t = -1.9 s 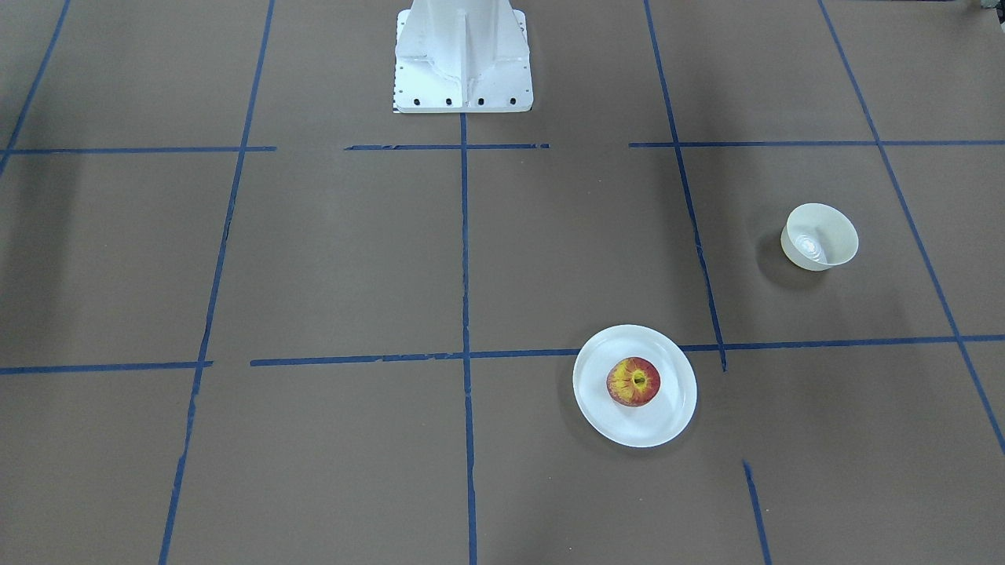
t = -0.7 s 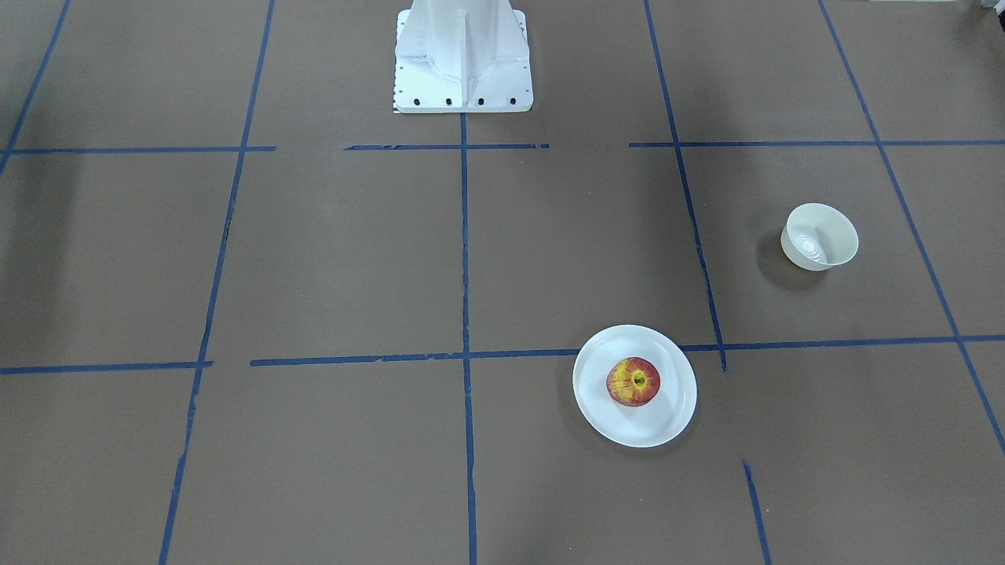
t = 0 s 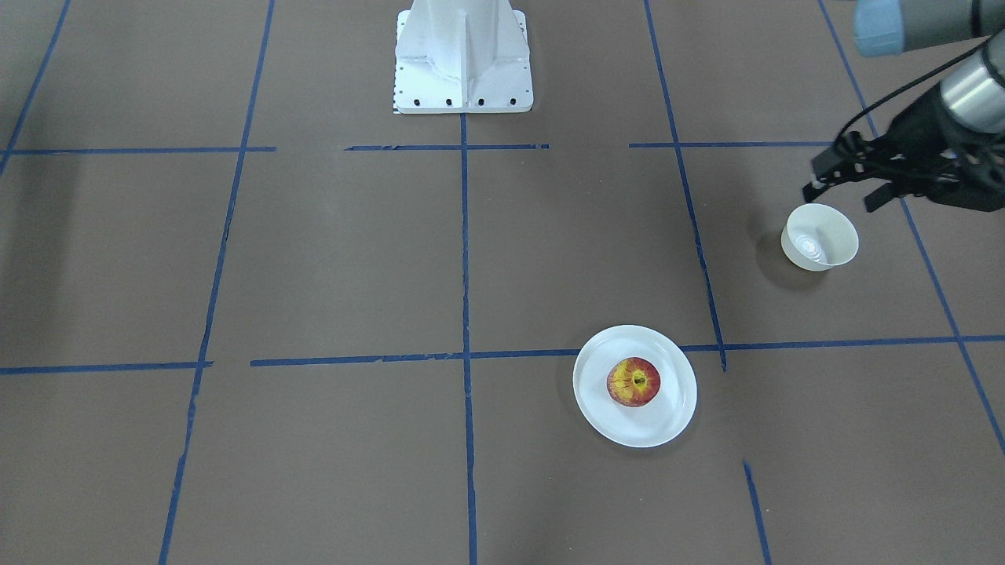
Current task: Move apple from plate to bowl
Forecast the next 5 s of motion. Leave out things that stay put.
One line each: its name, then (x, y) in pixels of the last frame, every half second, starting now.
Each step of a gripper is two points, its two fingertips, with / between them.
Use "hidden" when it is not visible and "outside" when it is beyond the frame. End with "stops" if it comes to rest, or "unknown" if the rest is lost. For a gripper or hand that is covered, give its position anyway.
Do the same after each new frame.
red-yellow apple: (633, 381) (633, 381) (633, 381) (633, 381) (633, 381) (636, 379) (655, 366) (675, 353) (757, 266) (817, 208) (833, 208)
robot's left gripper: (813, 216)/(756, 207) (703, 286)/(645, 286) (693, 342)/(637, 345) (671, 379)/(615, 385) (660, 380)/(606, 386) (662, 387)/(608, 392) (653, 390)/(612, 393) (689, 365)/(647, 367) (767, 275)/(725, 272) (836, 213)/(796, 207) (849, 221)/(810, 215)

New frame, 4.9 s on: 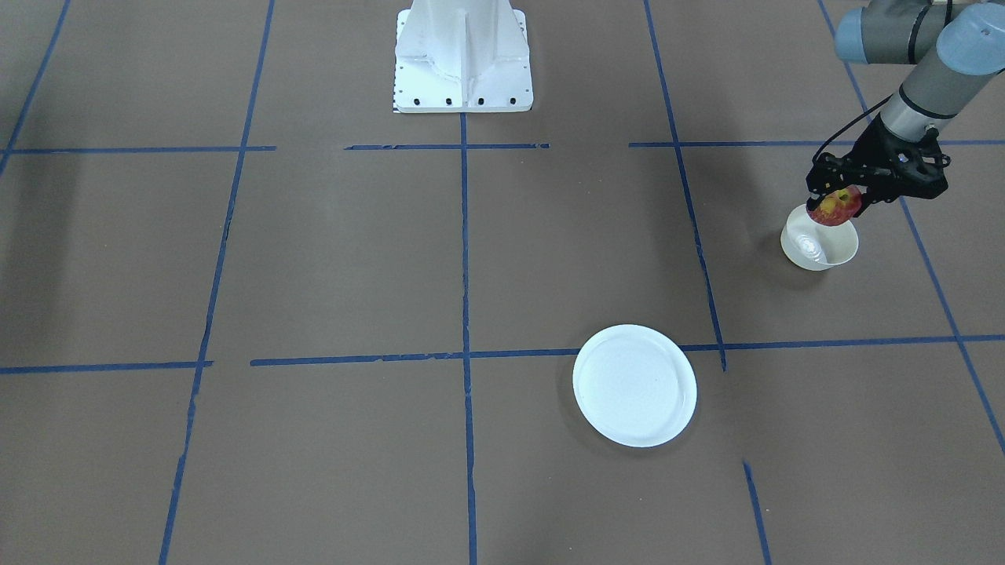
red-yellow apple: (834, 204) (829, 218) (825, 231) (825, 239) stops
robot's left gripper: (848, 218)/(809, 212) (847, 230)/(808, 225) (841, 243)/(802, 237) (850, 241)/(799, 234) (867, 224)/(814, 216) (987, 197)/(922, 187) outside outside/(1003, 181) stops

